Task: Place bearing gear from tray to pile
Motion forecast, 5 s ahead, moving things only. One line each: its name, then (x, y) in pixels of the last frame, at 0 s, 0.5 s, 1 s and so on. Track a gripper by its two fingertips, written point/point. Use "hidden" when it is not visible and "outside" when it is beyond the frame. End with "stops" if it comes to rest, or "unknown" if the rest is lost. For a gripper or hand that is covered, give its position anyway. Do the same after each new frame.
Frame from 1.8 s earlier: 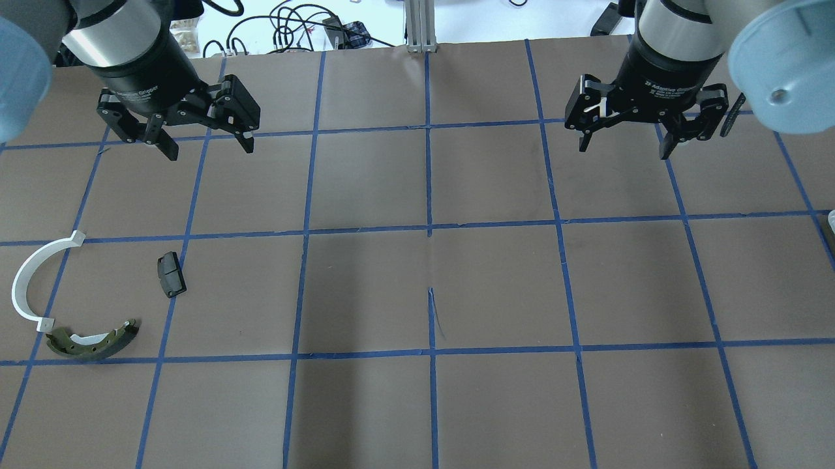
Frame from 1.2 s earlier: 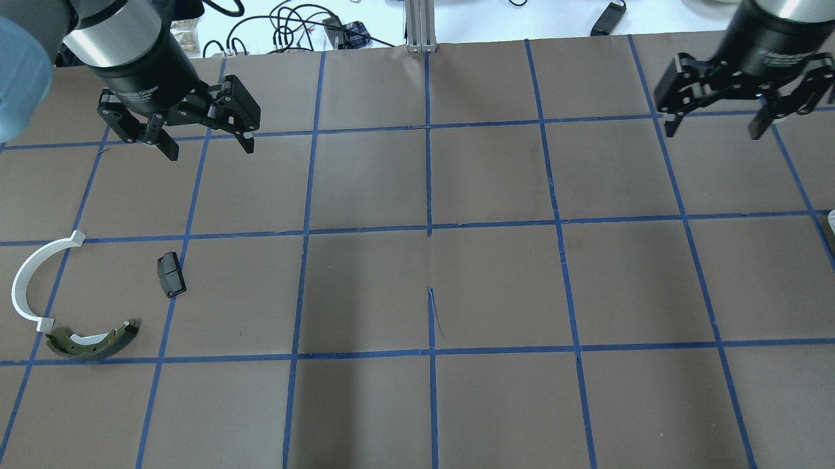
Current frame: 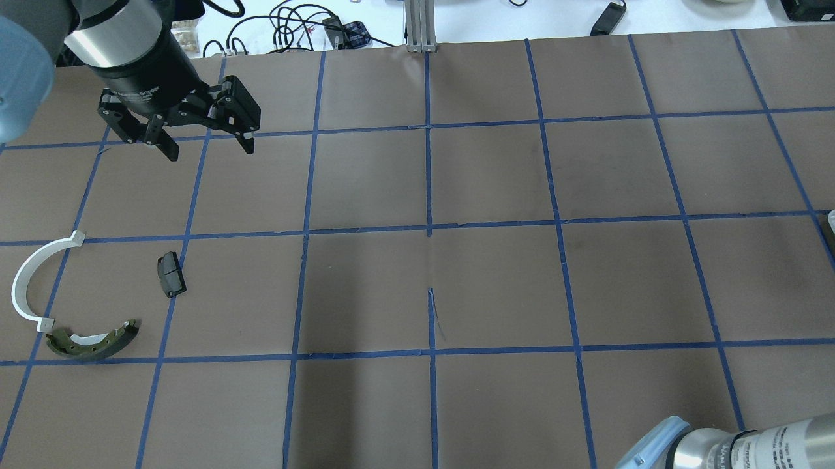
small black bearing gear: hidden hidden hidden hidden hidden hidden hidden hidden (561, 199) (514, 210) (467, 221)
robot's right gripper: outside outside outside outside outside outside (827, 195)/outside (664, 186)/(677, 195) (525, 193)/(535, 202) (450, 213)/(458, 222) (448, 214)/(460, 226)

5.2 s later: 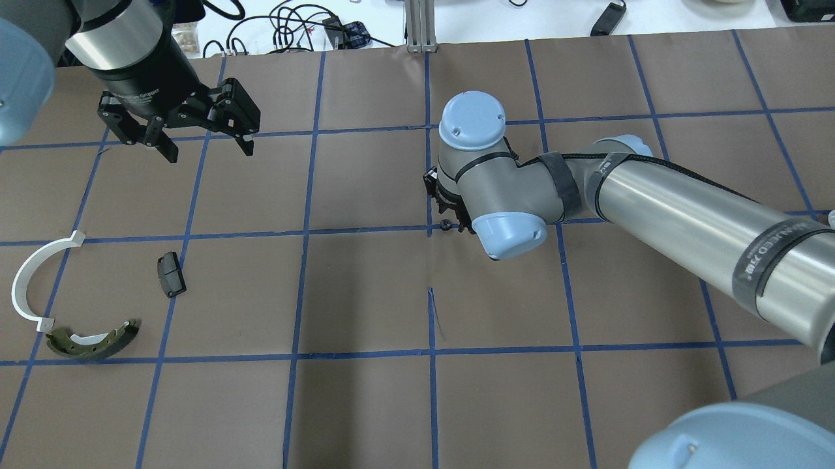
small black bearing gear: (446, 225) (446, 225) (446, 225) (446, 225) (446, 225) (446, 225) (446, 225) (446, 225) (428, 210) (355, 195) (235, 194)
robot's left gripper: (180, 158)/(249, 151) (185, 157)/(254, 148) (272, 161)/(333, 150) (370, 180)/(422, 168) (410, 205)/(458, 193) (423, 218)/(468, 208) (423, 225)/(465, 217) (435, 228)/(455, 224) (434, 217)/(446, 215) (355, 180)/(368, 179) (225, 181)/(238, 181)
robot's right gripper: (457, 199)/(482, 221) (570, 164)/(615, 188) (737, 176)/(794, 188) outside outside outside outside outside outside (771, 174)/(787, 178) (602, 169)/(615, 176)

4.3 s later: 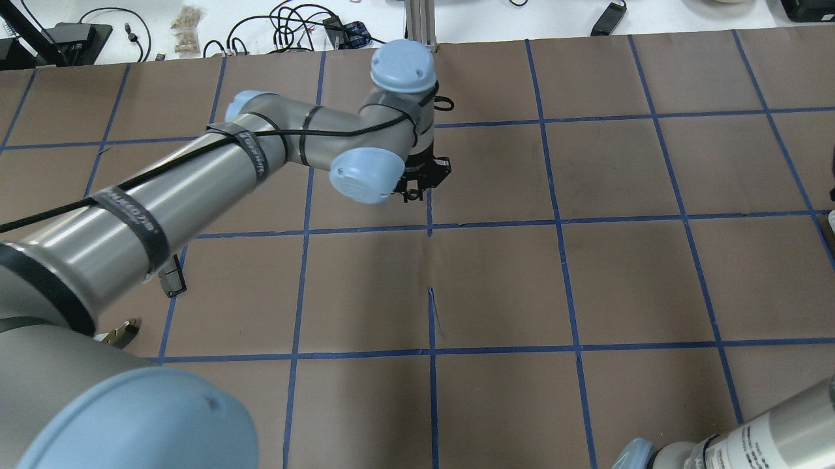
small black bearing gear: (412, 195) (293, 195) (179, 196) (137, 228) (132, 259) (140, 263) (140, 263) (140, 263) hidden hidden hidden
small black bearing gear: hidden hidden (533, 183) (455, 203) (439, 215) stops
robot's left gripper: (406, 199)/(418, 197) (286, 173)/(299, 172) (175, 197)/(188, 198) (132, 231)/(144, 231) (125, 262)/(137, 262) (102, 233)/(139, 232) (174, 171)/(217, 169) (285, 175)/(326, 170) (366, 196)/(406, 189) (410, 219)/(447, 213) (423, 222)/(454, 217)
robot's right gripper: outside (680, 165)/(695, 171) (528, 178)/(539, 185) (449, 199)/(458, 206) (436, 201)/(446, 209) (457, 153)/(499, 175) (544, 125)/(605, 138) (582, 134)/(648, 136) (583, 127)/(650, 129) stops

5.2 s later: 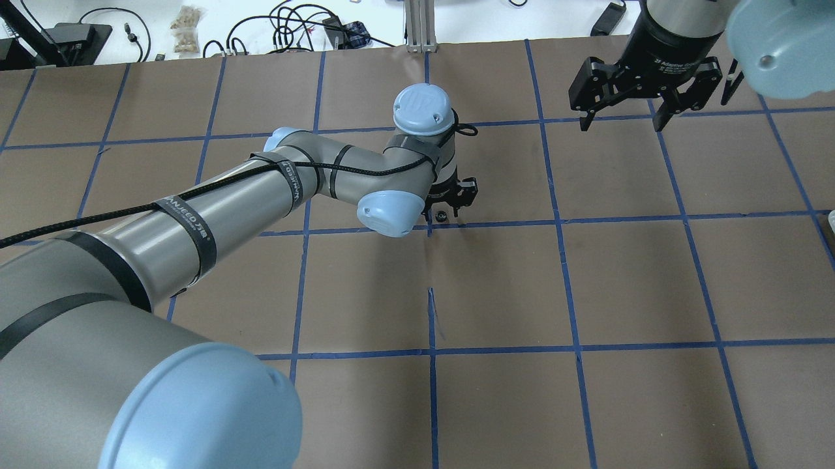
small black bearing gear: (441, 216) (441, 216) (434, 213) (392, 201) (287, 180) (194, 183) (126, 204) (111, 230) (102, 249) (112, 257) (120, 262)
robot's left gripper: (427, 217)/(454, 212) (427, 218)/(452, 214) (433, 216)/(444, 214) (394, 198)/(406, 198) (284, 175)/(297, 175) (178, 180)/(191, 181) (114, 207)/(126, 208) (92, 239)/(104, 240) (98, 250)/(109, 251) (101, 254)/(115, 255) (83, 240)/(127, 243)

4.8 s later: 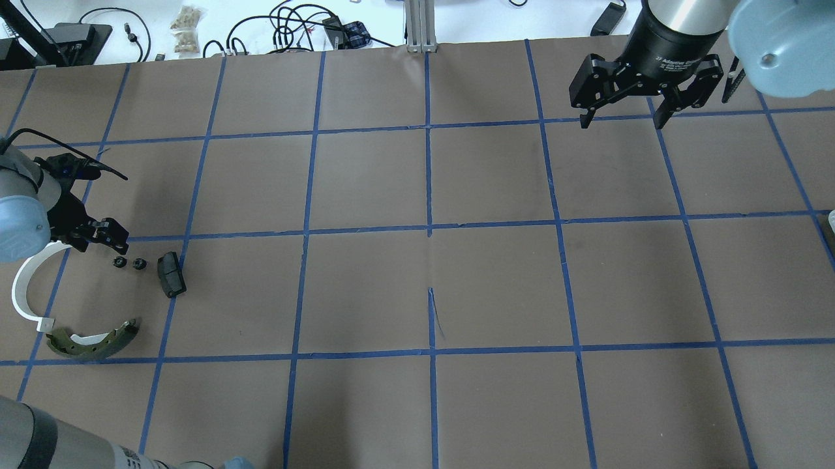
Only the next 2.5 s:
robot's left gripper: (88, 248)/(124, 250) (109, 217)/(156, 221) (162, 180)/(217, 180) (184, 155)/(251, 156) (173, 160)/(242, 157) (167, 160)/(236, 155)

